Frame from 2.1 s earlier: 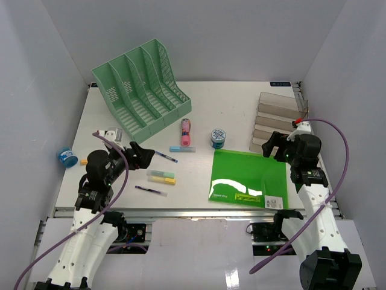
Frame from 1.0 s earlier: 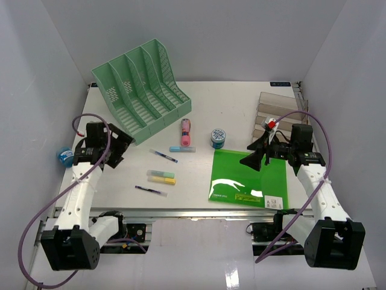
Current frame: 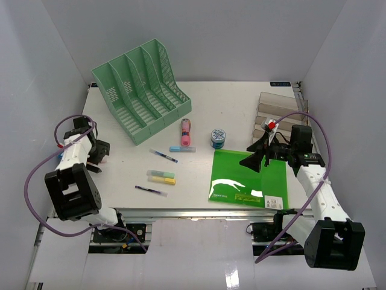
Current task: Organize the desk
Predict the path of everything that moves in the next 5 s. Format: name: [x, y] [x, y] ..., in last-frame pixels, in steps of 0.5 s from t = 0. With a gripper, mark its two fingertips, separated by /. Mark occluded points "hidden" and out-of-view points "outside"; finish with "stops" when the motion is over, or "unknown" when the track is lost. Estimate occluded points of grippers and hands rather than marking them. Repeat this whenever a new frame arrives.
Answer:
orange highlighter: [93, 161] [93, 161] [93, 162] [101, 154] [120, 135] [168, 127] [221, 131] [239, 129] [243, 128] [246, 130] [259, 132]
robot's left gripper: [99, 171]/[106, 155] [91, 171]/[97, 156] [91, 168]/[96, 157] [97, 163]/[99, 159] [115, 140]/[118, 136] [177, 132]/[181, 131] [227, 135]/[231, 135] [241, 131]/[245, 130] [242, 130]/[246, 129] [233, 130]/[249, 126] [189, 130]/[205, 131]
robot's right gripper: [239, 161]/[246, 149] [241, 161]/[249, 150] [245, 159]/[253, 149] [245, 159]/[253, 149] [245, 159]/[252, 148] [245, 158]/[253, 148] [245, 155]/[251, 145] [237, 139]/[249, 134] [239, 136]/[242, 135] [241, 138]/[243, 137] [262, 133]/[264, 131]

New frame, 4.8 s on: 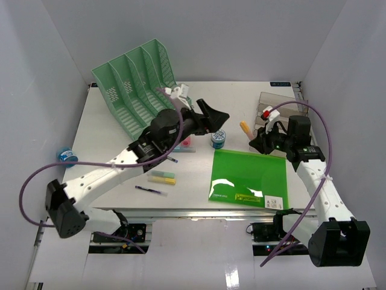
orange highlighter: [250, 135] [271, 129] [269, 141] [268, 146] [268, 146] hidden hidden [268, 146] stops
robot's left gripper: [211, 116]/[228, 114] [172, 158]/[188, 158] [168, 174]/[181, 170] [166, 180]/[179, 172] [163, 178]/[174, 169] [160, 184]/[166, 176] [160, 184]/[165, 176] [160, 183]/[165, 176] [159, 183]/[164, 176] [160, 182]/[165, 175] [163, 178]/[166, 173]
robot's right gripper: [249, 142]/[252, 141] [276, 136]/[278, 134] [277, 144]/[280, 139] [272, 144]/[281, 131] [245, 162]/[249, 148] [243, 167]/[245, 154] [245, 166]/[248, 153] [247, 166]/[250, 153] [247, 166]/[251, 153] [247, 167]/[251, 154] [247, 170]/[250, 157]

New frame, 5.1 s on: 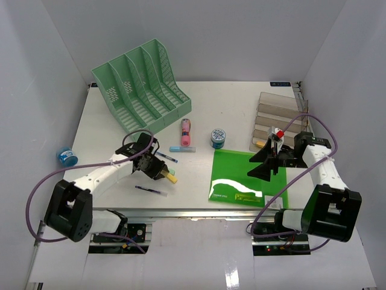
yellow highlighter: [166, 173] [191, 166] [215, 158] [221, 153] [223, 153] [228, 153] [255, 146] [280, 133] [276, 141] [277, 148] [277, 149]
robot's left gripper: [164, 176]/[167, 171] [187, 170]/[191, 167] [213, 157]/[216, 155] [221, 154]/[224, 152] [222, 154]/[225, 151] [212, 158]/[223, 150] [179, 165]/[190, 159] [163, 182]/[174, 174] [163, 186]/[176, 177] [163, 186]/[177, 176] [161, 181]/[174, 170]
robot's right gripper: [247, 173]/[249, 160] [238, 174]/[239, 161] [219, 167]/[227, 158] [218, 162]/[228, 156] [221, 160]/[224, 158] [225, 161]/[227, 159] [258, 147]/[261, 144] [285, 140]/[287, 137] [281, 148]/[282, 144] [278, 151]/[282, 140] [273, 146]/[279, 132]

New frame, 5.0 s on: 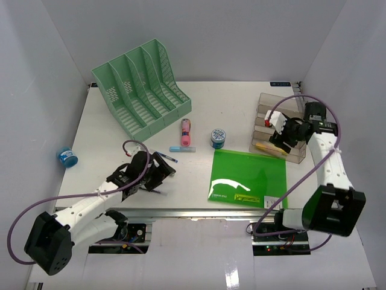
green highlighter: [162, 169] [162, 169] [162, 169] [169, 169] [204, 169] [227, 169] [239, 164] [243, 162] [264, 138] [266, 140] [268, 141]
robot's left gripper: [161, 181]/[174, 170] [161, 173]/[171, 163] [162, 174]/[167, 168] [165, 171]/[168, 167] [206, 174]/[210, 173] [229, 174]/[233, 174] [239, 167]/[242, 167] [235, 164]/[246, 166] [204, 164]/[217, 171] [177, 171]/[192, 176] [177, 172]/[192, 176]
robot's right gripper: [275, 146]/[280, 132] [250, 166]/[254, 150] [247, 171]/[250, 156] [246, 177]/[248, 160] [238, 164]/[241, 154] [229, 153]/[239, 151] [232, 152]/[235, 152] [235, 150]/[238, 150] [255, 132]/[258, 130] [266, 128]/[269, 126] [262, 137]/[272, 127]

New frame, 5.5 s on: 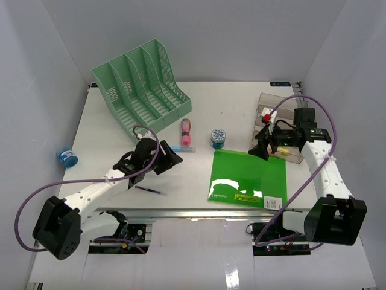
blue highlighter: [182, 149] [182, 149] [182, 149] [182, 150] [182, 150] [182, 151] [181, 153] [210, 157] [221, 159] [225, 155] [232, 155]
robot's left gripper: [171, 166]/[182, 160] [171, 158]/[179, 152] [178, 152]/[185, 143] [174, 156]/[181, 147] [174, 153]/[180, 144] [173, 152]/[177, 146] [174, 150]/[178, 147] [207, 151]/[212, 149] [218, 153]/[222, 150] [222, 148]/[226, 146] [214, 148]/[226, 141]
robot's right gripper: [248, 151]/[255, 137] [242, 165]/[245, 151] [246, 163]/[250, 150] [249, 166]/[252, 153] [250, 168]/[253, 155] [250, 168]/[253, 155] [250, 171]/[253, 157] [225, 166]/[234, 153] [219, 156]/[228, 151] [220, 156]/[225, 154] [227, 157]/[229, 156]

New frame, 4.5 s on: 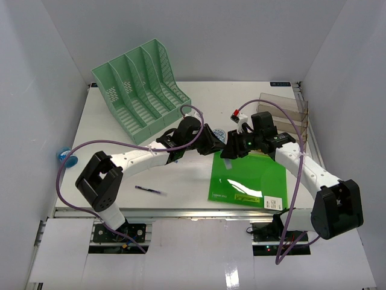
blue highlighter: [225, 155] [230, 156] [260, 139] hidden [271, 147] hidden hidden hidden hidden hidden hidden
blue pen: [163, 156] [163, 156] [163, 156] [163, 156] [163, 156] [163, 156] [163, 156] [163, 156] [163, 156] [170, 154] [201, 147]
robot's left gripper: [222, 148]/[225, 146] [216, 148]/[228, 141] [177, 145]/[192, 145] [160, 162]/[177, 165] [160, 165]/[177, 167] [171, 163]/[184, 158] [169, 162]/[176, 154] [168, 162]/[175, 156] [166, 162]/[169, 159] [167, 166]/[168, 165] [203, 155]/[203, 155]
robot's right gripper: [220, 156]/[225, 154] [226, 156]/[228, 155] [258, 142]/[260, 139] [273, 137]/[274, 134] [273, 143]/[277, 135] [263, 139]/[269, 128] [242, 160]/[245, 149] [240, 164]/[242, 153] [240, 164]/[243, 153] [241, 163]/[244, 153] [235, 161]/[237, 151]

